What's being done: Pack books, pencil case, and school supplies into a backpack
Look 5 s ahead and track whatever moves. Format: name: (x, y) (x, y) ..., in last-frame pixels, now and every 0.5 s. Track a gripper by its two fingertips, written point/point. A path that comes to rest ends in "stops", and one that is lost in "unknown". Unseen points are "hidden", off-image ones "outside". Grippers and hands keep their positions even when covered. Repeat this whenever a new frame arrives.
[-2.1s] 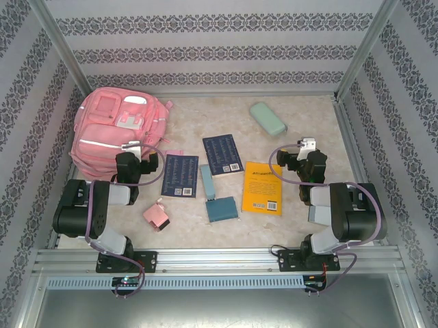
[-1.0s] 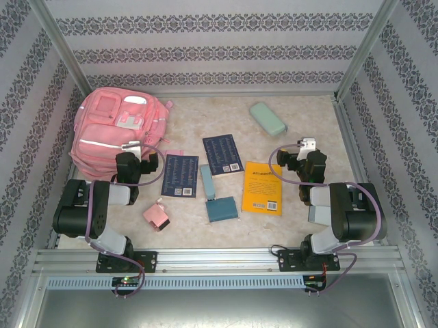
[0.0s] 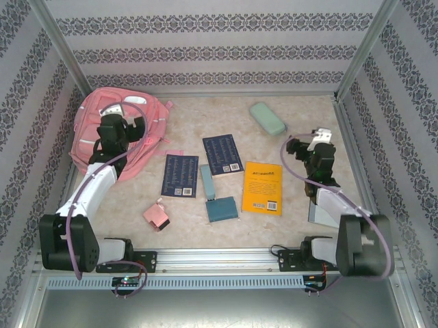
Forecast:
pink backpack: (118, 134) (118, 134) (118, 134) (118, 134) (119, 134) (149, 130) (172, 129) (176, 132) (181, 134) (177, 131) (175, 128)
robot's left gripper: (97, 128)/(120, 114) (110, 135)/(128, 127) (130, 141)/(142, 138) (139, 113)/(150, 111) (150, 117)/(150, 117) (173, 107)/(174, 107) (211, 128)/(212, 128) (185, 137)/(197, 137) (174, 174)/(179, 173) (162, 163)/(167, 162) (167, 154)/(173, 151)
robot's right gripper: (295, 134)/(319, 139) (285, 125)/(306, 134) (256, 135)/(278, 139) (243, 138)/(266, 140) (242, 138)/(265, 140) (242, 137)/(266, 140) (251, 135)/(275, 140) (237, 143)/(259, 147) (218, 148)/(229, 153) (216, 151)/(216, 151) (212, 147)/(212, 147)

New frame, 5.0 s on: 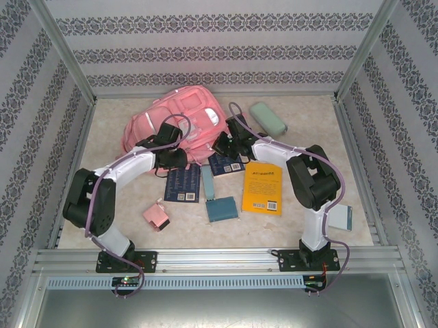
pink backpack: (175, 128) (171, 127) (168, 124) (168, 124) (168, 124) (168, 123) (168, 123) (169, 123) (176, 125) (187, 131) (189, 133)
robot's left gripper: (166, 154)/(173, 151) (172, 159)/(178, 156) (172, 158)/(178, 156) (174, 156)/(180, 154) (175, 156)/(182, 153) (177, 153)/(183, 150) (175, 153)/(175, 153) (142, 156)/(142, 156) (155, 155)/(155, 155) (185, 158)/(185, 157) (192, 160)/(192, 160)
robot's right gripper: (212, 147)/(212, 147) (209, 147)/(209, 147) (208, 144)/(208, 144) (207, 144)/(208, 144) (207, 144)/(207, 144) (207, 144)/(207, 144) (207, 144)/(207, 145) (205, 138)/(206, 139) (216, 127)/(219, 129) (231, 124)/(241, 130) (214, 153)/(224, 160)

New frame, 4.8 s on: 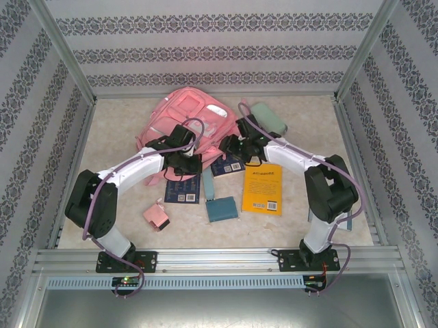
robot's left gripper: (192, 161)/(192, 160) (191, 162)/(191, 162) (190, 162)/(190, 162) (162, 161)/(162, 161) (138, 163)/(138, 163) (178, 157)/(185, 154) (185, 161)/(190, 155) (189, 164)/(193, 160) (191, 162)/(192, 161) (182, 161)/(182, 161) (140, 164)/(141, 164)
robot's right gripper: (221, 147)/(231, 153) (208, 155)/(218, 163) (202, 156)/(206, 160) (206, 155)/(207, 156) (218, 149)/(219, 149) stops

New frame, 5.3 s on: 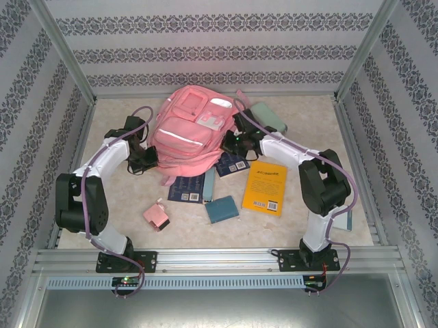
pink backpack: (194, 132) (202, 134) (204, 134) (206, 131) (207, 128) (205, 125) (184, 125) (166, 126) (161, 129) stops
thick navy book: (228, 155) (228, 155) hidden hidden hidden (228, 155) (228, 155) (228, 155) (228, 155) (229, 155) (239, 157)
robot's left gripper: (141, 161)/(142, 161) (184, 158)/(184, 158) (205, 160)/(205, 160) (204, 160)/(204, 160) (177, 150)/(177, 150) (153, 136)/(153, 136) (142, 135)/(142, 135) (117, 150)/(118, 150) (123, 149)/(133, 142) (164, 149)/(175, 144) (187, 147)/(198, 143)
robot's right gripper: (222, 146)/(222, 146) (243, 110)/(252, 116) (237, 144)/(250, 154) (226, 162)/(229, 164) (233, 144)/(234, 145) (240, 137)/(241, 137) (237, 134)/(237, 135) (208, 123)/(211, 124) (218, 128)/(225, 131) (226, 144)/(226, 144) (244, 150)/(244, 150)

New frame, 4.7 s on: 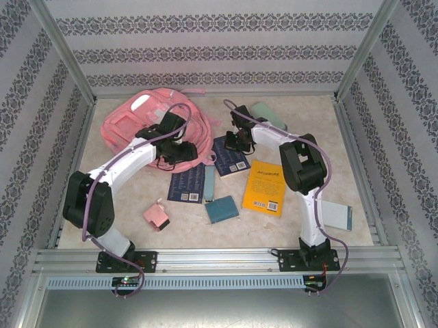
thick navy book: (229, 156) (248, 157) (248, 157) (248, 157) (245, 155) (240, 152) (241, 153) (239, 150) (237, 146) (234, 143) (214, 134)
yellow book: (265, 188) (276, 196) stops
robot's left gripper: (173, 150)/(184, 146) (201, 147)/(212, 143) (219, 154)/(227, 150) (222, 154)/(228, 152) (224, 154)/(226, 153) (222, 155)/(224, 154) (220, 155)/(223, 154) (196, 126)/(203, 124) (171, 131)/(181, 133) (173, 134)/(174, 134) (156, 105)/(156, 105)
robot's right gripper: (228, 147)/(229, 147) (248, 149)/(250, 150) (257, 141)/(268, 146) (256, 151)/(267, 156) (250, 151)/(259, 155) (237, 145)/(242, 148) (244, 149)/(245, 150) (246, 144)/(247, 145) (243, 142)/(244, 143) (238, 139)/(240, 140) (227, 131)/(228, 132)

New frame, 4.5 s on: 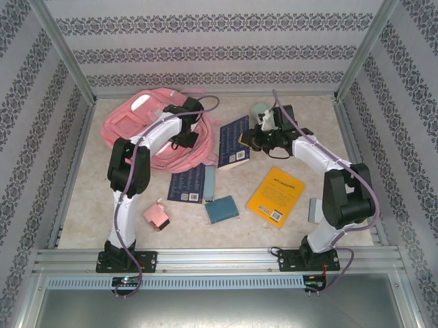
pink backpack: (159, 130) (159, 128) (158, 126) (158, 125) (159, 125) (159, 126) (158, 127) (156, 129) (153, 130) (149, 129) (147, 129)
thick navy book: (234, 143) (214, 134) (194, 126) (182, 121) hidden hidden hidden hidden hidden hidden hidden
yellow book: (276, 196) (276, 196) (276, 196) (276, 196) (276, 196) (276, 196) (276, 196) (276, 196) (272, 192) (260, 177) (255, 169)
robot's left gripper: (173, 134)/(174, 134) (157, 105)/(157, 105) (151, 102)/(152, 102) (149, 93)/(149, 93) (151, 93)/(152, 93) (151, 94)/(151, 94) (148, 102)/(148, 102) (148, 111)/(155, 106) (162, 120)/(172, 114) (180, 134)/(190, 129) (207, 146)/(216, 143)
robot's right gripper: (238, 139)/(240, 141) (228, 131)/(229, 132) (200, 126)/(201, 128) (174, 114)/(174, 115) (159, 125)/(160, 126) (165, 117)/(175, 129) (193, 118)/(207, 131) (236, 149)/(254, 160) (255, 180)/(275, 191) (238, 157)/(256, 168) (251, 156)/(269, 167)

